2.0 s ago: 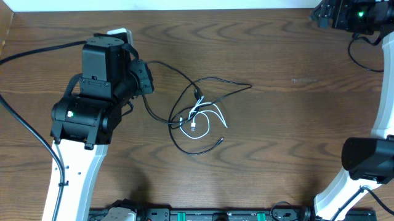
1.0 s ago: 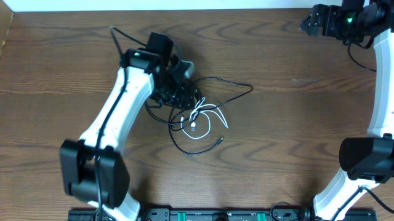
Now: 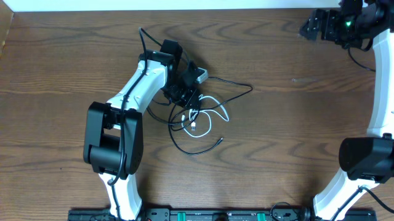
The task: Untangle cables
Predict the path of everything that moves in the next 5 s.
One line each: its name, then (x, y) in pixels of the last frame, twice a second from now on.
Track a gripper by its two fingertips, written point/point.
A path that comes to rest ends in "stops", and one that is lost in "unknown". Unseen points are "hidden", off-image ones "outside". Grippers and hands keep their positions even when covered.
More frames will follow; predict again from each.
long black cable: (188, 107) (186, 102) (182, 98) (181, 95) (180, 95) (177, 97) (173, 107) (167, 106) stops
white cable: (204, 116) (199, 101) (195, 86) (198, 74) (197, 71) (195, 73) (196, 73) (181, 73) (182, 80) stops
robot's left gripper: (197, 106)/(199, 107) (193, 83)/(193, 84) (185, 67)/(186, 67) (187, 51)/(188, 51) (187, 48)/(188, 48) (187, 48)/(188, 48) (179, 48)/(180, 48) (164, 55)/(165, 54) (165, 65)/(166, 65) stops
robot's right gripper: (300, 31)/(330, 36) (281, 34)/(311, 37) (254, 39)/(283, 38) (217, 41)/(241, 39) (195, 37)/(214, 39) (188, 41)/(199, 45) (215, 60)/(215, 60) (217, 58)/(221, 57) (190, 62)/(198, 59) (168, 67)/(181, 69) (171, 59)/(180, 62)

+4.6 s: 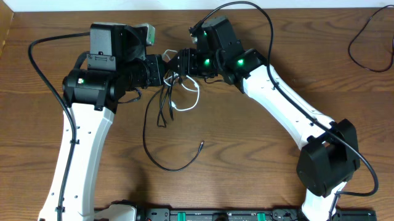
long black cable: (166, 108) (166, 108) (166, 108) (165, 108) (163, 108) (169, 102) (194, 82) (176, 96) (182, 101) (191, 105) (191, 106)
white cable: (181, 82) (181, 82) (180, 82) (179, 84) (177, 87) (176, 84) (154, 77) (124, 91) (172, 94) (202, 100) (202, 101)
robot's left gripper: (166, 66)/(167, 66) (165, 66)/(166, 66) (164, 67)/(165, 66) (165, 67)/(166, 67) (165, 67)/(166, 67) (144, 66)/(145, 66) (129, 65)/(130, 65) (106, 65)/(107, 64) (152, 50)/(155, 50) (153, 58)/(160, 56) (154, 84)/(165, 84)
robot's right gripper: (169, 64)/(180, 67) (171, 58)/(179, 61) (172, 53)/(181, 57) (166, 56)/(174, 59) (167, 62)/(168, 62) (207, 54)/(207, 54) (302, 30)/(302, 30) (353, 41)/(353, 41) (269, 41)/(280, 40) (229, 52)/(244, 47) (251, 48)/(271, 48)

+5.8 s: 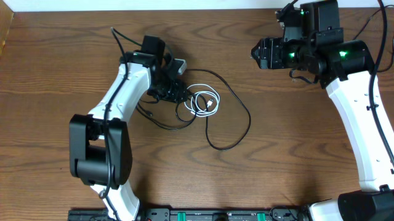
long black cable: (191, 106) (191, 106) (191, 106) (191, 106) (190, 104) (191, 95) (187, 84) (184, 78) (183, 78) (183, 78) (193, 76)
white cable: (202, 101) (202, 101) (202, 101) (202, 101) (200, 100) (196, 95) (189, 96) (185, 96) (184, 96) (183, 96) (209, 86)
robot's left gripper: (175, 96)/(186, 99) (172, 99)/(183, 103) (172, 101)/(183, 105) (174, 104)/(182, 107) (177, 106)/(178, 106) (172, 76)/(173, 76) (165, 57)/(166, 57) (159, 51)/(160, 50) stops
robot's right gripper: (252, 52)/(274, 52) (252, 54)/(275, 53) (253, 54)/(275, 53) (253, 54)/(275, 53) (252, 54)/(275, 53) (249, 53)/(272, 52) (218, 59)/(238, 54) (211, 78)/(229, 68) (202, 91)/(211, 74) (194, 93)/(199, 79) (198, 80)/(198, 80)

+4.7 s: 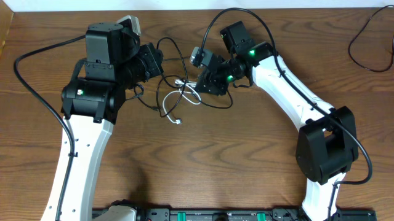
long black cable: (183, 79) (199, 75) (214, 71) (229, 68) (229, 81) (229, 95) stops
white cable: (183, 96) (226, 80) (269, 63) (311, 47) (289, 57) (267, 67) (260, 62) (260, 61) (260, 63) stops
robot's left gripper: (159, 53)/(160, 53) (152, 58)/(153, 57) (124, 73)/(125, 72) (110, 83)/(111, 82) (95, 87)/(96, 87) (140, 78)/(151, 78) (175, 82)/(185, 85) (193, 87)/(202, 92) (220, 87)/(228, 95) (237, 81)/(248, 89) (252, 86)/(263, 96)
robot's right gripper: (195, 89)/(198, 81) (213, 68)/(213, 68) (274, 30)/(274, 30) (353, 35)/(353, 35) (348, 37)/(348, 37) (277, 48)/(277, 48) (266, 44)/(266, 44) (266, 46)/(266, 46) stops

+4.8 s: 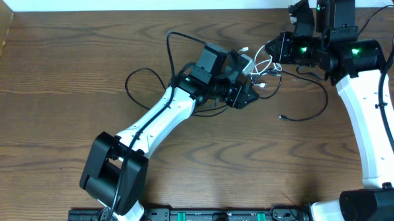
long black cable: (227, 97) (225, 97) (212, 94) (200, 89) (194, 85) (193, 85) (184, 85) (172, 85) (159, 85) (150, 83) (150, 84)
white cable: (260, 63) (260, 69) (246, 84) (236, 76) (229, 67) (225, 67) (233, 71) (249, 76) (265, 81) (348, 103) (357, 71)
robot's left gripper: (247, 88)/(259, 96) (254, 85)/(265, 94) (245, 93)/(245, 94) (221, 74)/(222, 74) (217, 69)/(218, 69) (215, 68)/(216, 68) (198, 66)/(199, 66) (173, 66)/(174, 66) (146, 65)/(147, 65) (138, 67)/(139, 67) (141, 69)/(142, 69)
robot's right gripper: (266, 47)/(266, 47) (266, 48)/(266, 48) (281, 49)/(281, 49) (300, 49)/(303, 49) (245, 60)/(260, 59) (227, 63)/(243, 68) (237, 74)/(237, 74) (292, 71)/(292, 71) (346, 82)/(346, 82) (355, 82)/(355, 82) outside

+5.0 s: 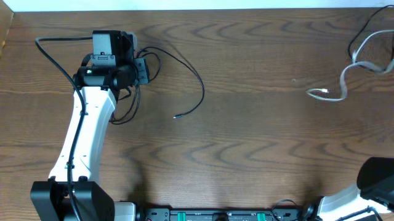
long black cable: (150, 84) (151, 86) (152, 87) (152, 87) (161, 85) (187, 87) (209, 93) (190, 112) (193, 115) stops
white cable: (357, 71) hidden hidden (383, 95) (383, 95) (383, 95) (383, 95) (383, 95) hidden (383, 95) (383, 95)
robot's left gripper: (141, 69)/(142, 69) (150, 70)/(151, 70) (159, 71)/(160, 71) (159, 71)/(160, 71) (173, 69)/(174, 69) (211, 68)/(213, 68) (242, 71)/(250, 74) (203, 99)/(224, 104) (170, 82)/(196, 85) (100, 78)/(130, 69) (100, 82)/(130, 73)
robot's right gripper: outside outside outside outside (384, 35)/outside (332, 31)/(353, 41) (307, 33)/(329, 41) (299, 36)/(321, 43) (273, 44)/(295, 48) (209, 82)/(230, 79) (188, 110)/(208, 106)

